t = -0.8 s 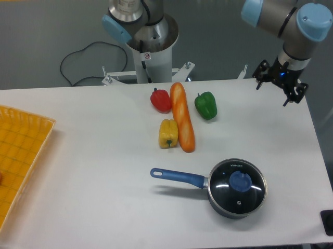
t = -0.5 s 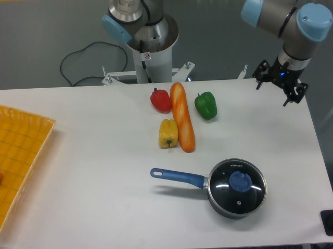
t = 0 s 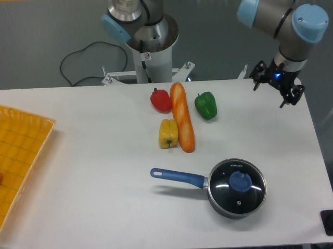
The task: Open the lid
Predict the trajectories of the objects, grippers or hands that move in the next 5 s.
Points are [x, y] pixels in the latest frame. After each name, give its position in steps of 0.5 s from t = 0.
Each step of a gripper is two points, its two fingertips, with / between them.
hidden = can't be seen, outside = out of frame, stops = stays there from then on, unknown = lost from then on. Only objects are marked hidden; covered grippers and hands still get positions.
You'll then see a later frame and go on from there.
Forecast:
gripper: [281, 105]/[257, 89] [277, 99]/[252, 84] [278, 101]/[252, 89] [279, 109]/[251, 100] [279, 126]/[250, 116] [273, 143]/[243, 134] [263, 156]/[233, 148] [259, 170]/[228, 160] [258, 178]/[228, 168] [259, 183]/[228, 173] [256, 186]/[226, 176]

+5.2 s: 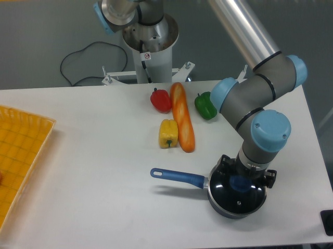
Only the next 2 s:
glass pot lid with blue knob: [237, 187] [237, 187] [237, 186] [237, 181] [237, 169]
gripper: [256, 186]/[226, 176] [253, 187]/[227, 178] [249, 186]/[229, 179] [248, 180]/[230, 174] [248, 165]/[231, 159]

